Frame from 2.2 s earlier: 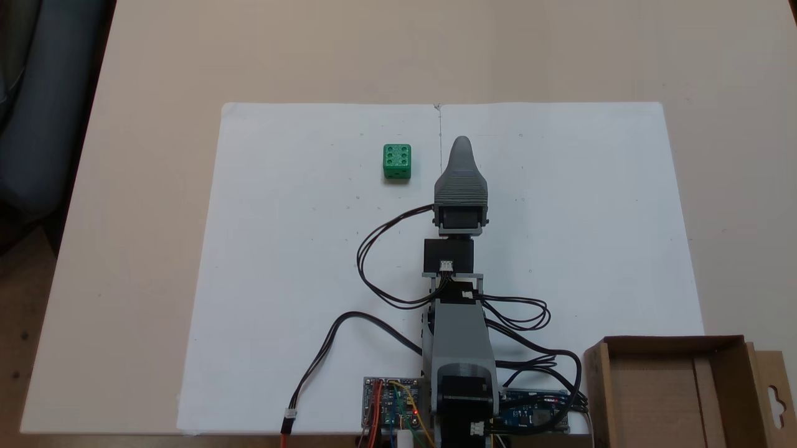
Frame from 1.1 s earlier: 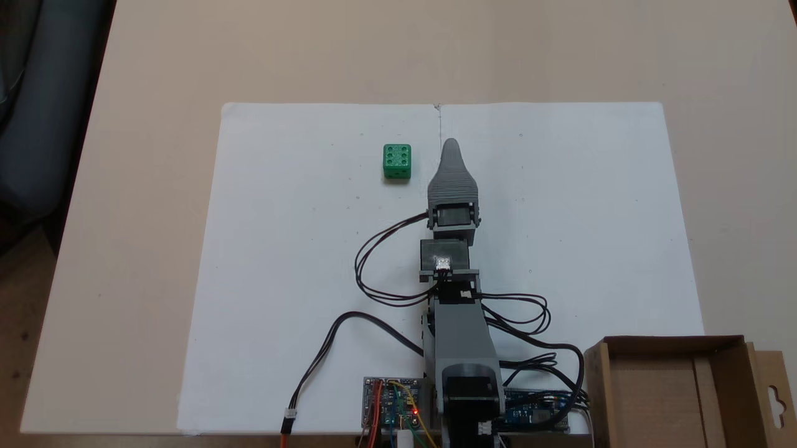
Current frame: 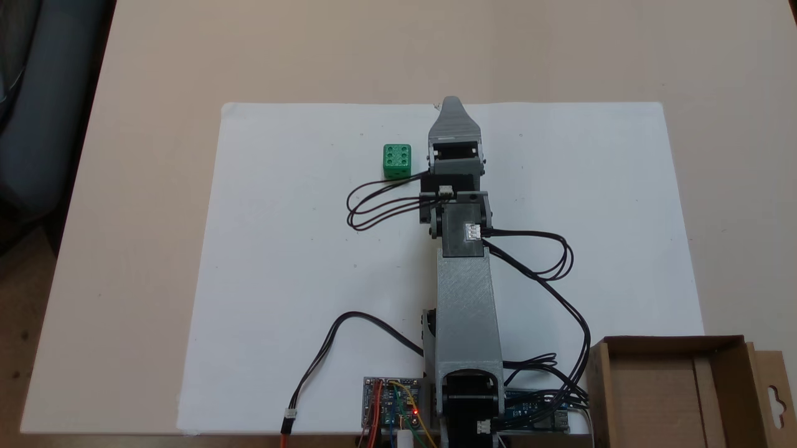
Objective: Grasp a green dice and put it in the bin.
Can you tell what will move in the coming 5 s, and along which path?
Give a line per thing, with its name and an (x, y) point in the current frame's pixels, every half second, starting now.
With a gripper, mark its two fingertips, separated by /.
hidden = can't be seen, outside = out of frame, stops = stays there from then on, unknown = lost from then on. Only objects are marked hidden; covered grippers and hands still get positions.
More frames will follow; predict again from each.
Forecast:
gray robot gripper: (451, 98)/(451, 106) (448, 110)/(448, 118) (446, 122)/(446, 131) (435, 128)/(436, 137) (420, 129)/(421, 139) (401, 129)/(403, 142) (395, 131)/(400, 155) (400, 137)/(406, 171) (400, 138)/(408, 179) stops

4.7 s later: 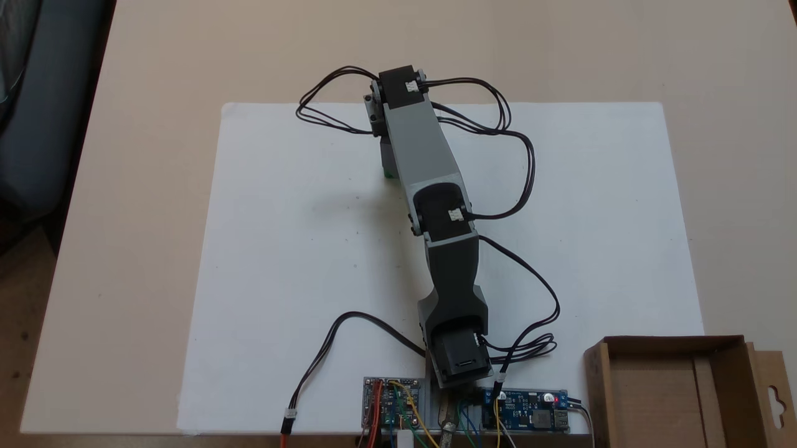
gray robot gripper: (397, 137)/(406, 179) (397, 138)/(406, 181) (396, 141)/(405, 184) (393, 142)/(403, 185) (392, 144)/(403, 186) (394, 148)/(403, 187) (397, 157)/(403, 187) (397, 161)/(403, 187) (396, 163)/(402, 187) (408, 154)/(413, 177) (458, 143)/(457, 167)

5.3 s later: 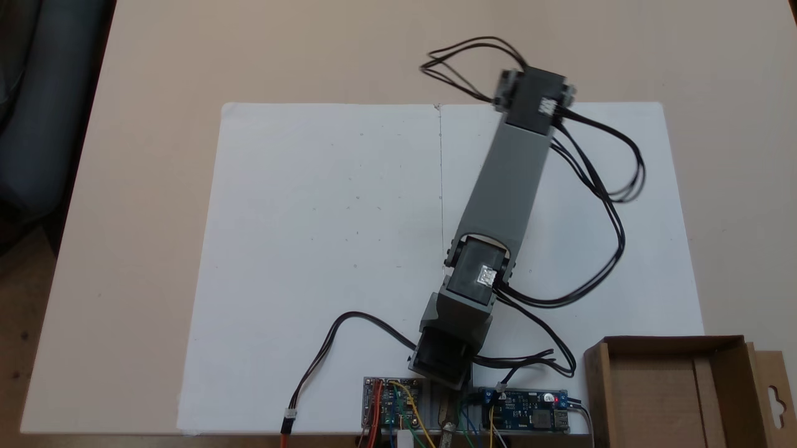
gray robot gripper: (516, 142)/(507, 167) (591, 228)/(575, 240) (667, 314)/(644, 314) (706, 353)/(668, 347) (720, 361)/(664, 352) (652, 273)/(612, 276) (584, 184)/(560, 200) (516, 96)/(508, 124) (463, 59)/(462, 80) (454, 30)/(454, 41) (448, 43)/(448, 51)

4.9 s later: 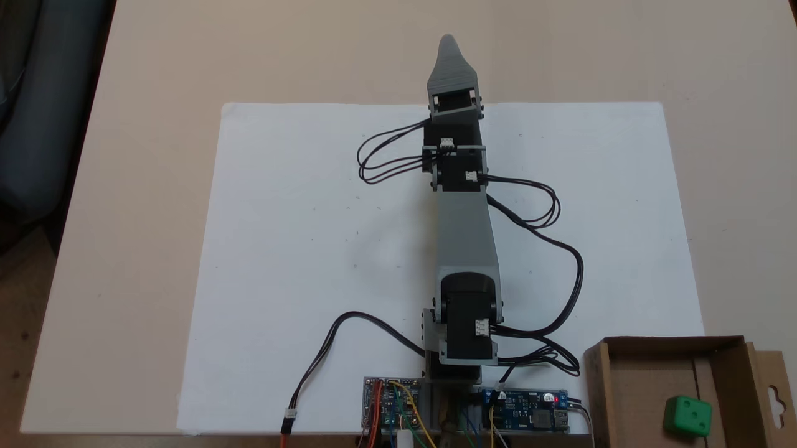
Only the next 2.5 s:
gray robot gripper: (447, 35)/(447, 44) (454, 74)/(454, 82) (461, 113)/(461, 119) (460, 139)/(460, 146) stops

